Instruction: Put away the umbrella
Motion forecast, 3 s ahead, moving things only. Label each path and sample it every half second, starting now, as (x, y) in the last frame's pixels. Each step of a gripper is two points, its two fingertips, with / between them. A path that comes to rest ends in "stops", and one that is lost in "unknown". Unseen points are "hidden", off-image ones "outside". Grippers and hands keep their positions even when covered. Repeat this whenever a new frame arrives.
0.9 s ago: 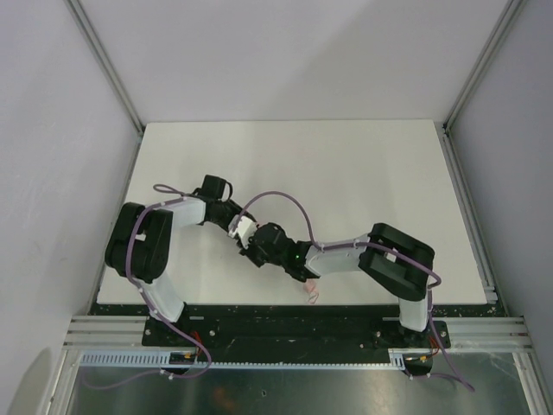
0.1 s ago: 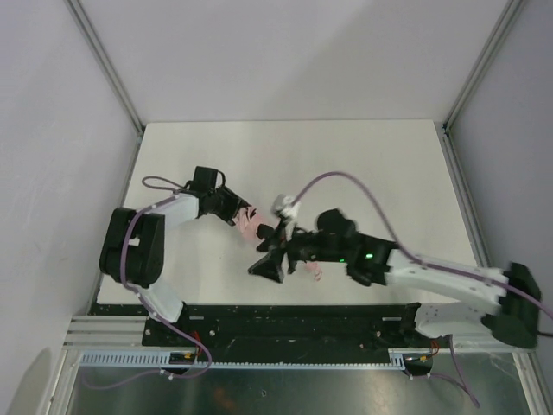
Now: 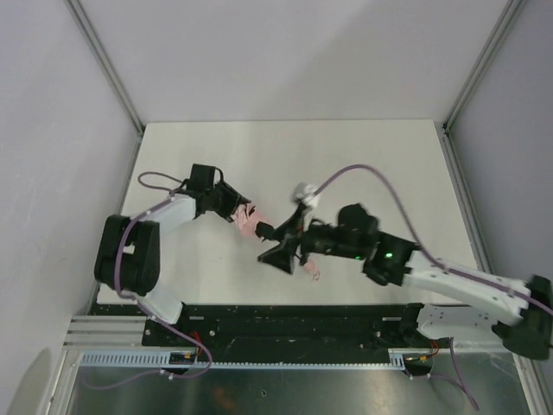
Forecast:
pink folded umbrella: (270, 236) (271, 236) (272, 237) (232, 220) (199, 217) (188, 223) (188, 223)
robot's left gripper: (247, 213)/(252, 204) (259, 167)/(271, 168) (267, 213)/(278, 215) (246, 193)/(257, 192) (172, 208)/(181, 200) (158, 199)/(179, 177) (269, 160)/(292, 174)
robot's right gripper: (258, 256)/(267, 237) (324, 224)/(343, 213) (333, 235)/(353, 225) (328, 239)/(349, 230) (327, 243)/(347, 235) (326, 243)/(346, 235) (375, 214)/(404, 214)

